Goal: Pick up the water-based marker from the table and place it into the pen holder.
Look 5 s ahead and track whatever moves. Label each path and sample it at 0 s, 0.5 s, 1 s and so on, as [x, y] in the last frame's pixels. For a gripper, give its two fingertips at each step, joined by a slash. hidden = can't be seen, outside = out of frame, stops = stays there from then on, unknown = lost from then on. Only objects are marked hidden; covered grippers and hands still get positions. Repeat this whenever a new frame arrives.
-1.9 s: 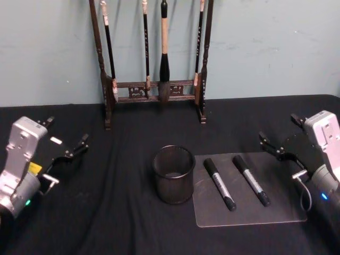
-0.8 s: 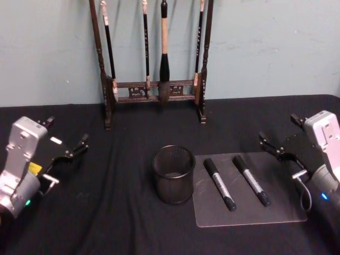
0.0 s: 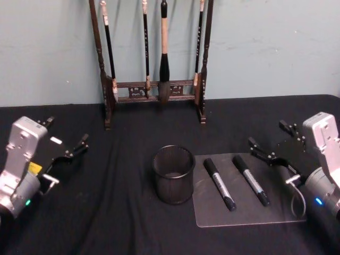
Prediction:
black marker with white label: [251, 181] [251, 181] [251, 181] [251, 181] [251, 181] [251, 181] [251, 181] [253, 180] [255, 176] [254, 168] [252, 160]
robot's right gripper: [252, 141]/[281, 124] [243, 154]/[270, 138] [240, 164]/[266, 149] [238, 170]/[264, 157] [237, 176]/[262, 162] [237, 178]/[262, 164] [238, 177]/[260, 164] [244, 173]/[254, 167] [246, 172]/[252, 169] [246, 166]/[252, 163] [243, 154]/[248, 150]

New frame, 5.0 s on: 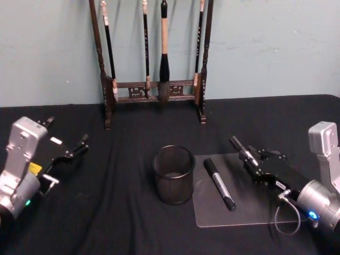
black marker with white label: [252, 160] [236, 147] [220, 134] [200, 128] [181, 129] [172, 130] [168, 131] [167, 157] [167, 171] stops
robot's right gripper: [243, 154]/[248, 150] [231, 142]/[237, 138] [212, 127]/[218, 123] [192, 120]/[198, 115] [171, 125]/[177, 120] [160, 124]/[165, 120] [157, 125]/[163, 120] [153, 128]/[166, 116] [148, 133]/[172, 112] [151, 132]/[175, 111] [170, 130]/[195, 111]

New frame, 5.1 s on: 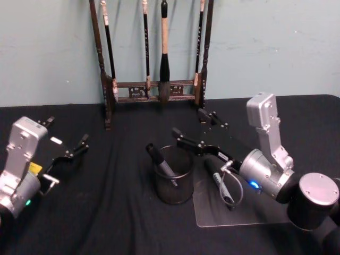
robot's right gripper: [175, 131]/[200, 113] [195, 133]/[222, 117] [202, 135]/[231, 121] [202, 143]/[230, 131] [201, 155]/[228, 142] [200, 165]/[227, 152] [200, 170]/[227, 157] [199, 174]/[225, 160] [199, 174]/[225, 161] [204, 171]/[221, 162] [209, 168]/[216, 165]

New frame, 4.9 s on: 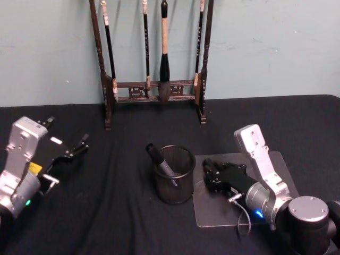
black marker with white label: [222, 182] [222, 181] [222, 173] [223, 161] [220, 151] [212, 140] [200, 132] [190, 131] [181, 132] [172, 133] [169, 130]
robot's right gripper: [209, 169]/[216, 165] [209, 168]/[216, 165] [208, 159]/[215, 156] [208, 147]/[215, 144] [206, 139]/[212, 135] [198, 123]/[205, 119] [186, 119]/[193, 115] [168, 116]/[175, 112] [160, 120]/[167, 115] [157, 120]/[164, 116] [154, 118]/[161, 113]

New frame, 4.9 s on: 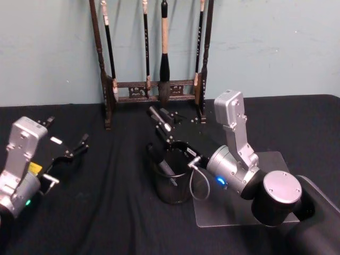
black marker with white label: [169, 130] [169, 131] [171, 150] [172, 164] stops
robot's right gripper: [155, 118]/[161, 113] [154, 118]/[160, 113] [150, 120]/[163, 110] [144, 124]/[169, 107] [146, 126]/[173, 108] [155, 130]/[182, 112] [171, 128]/[199, 112] [195, 125]/[224, 113] [208, 125]/[237, 115] [217, 132]/[247, 122] [220, 137]/[250, 127]

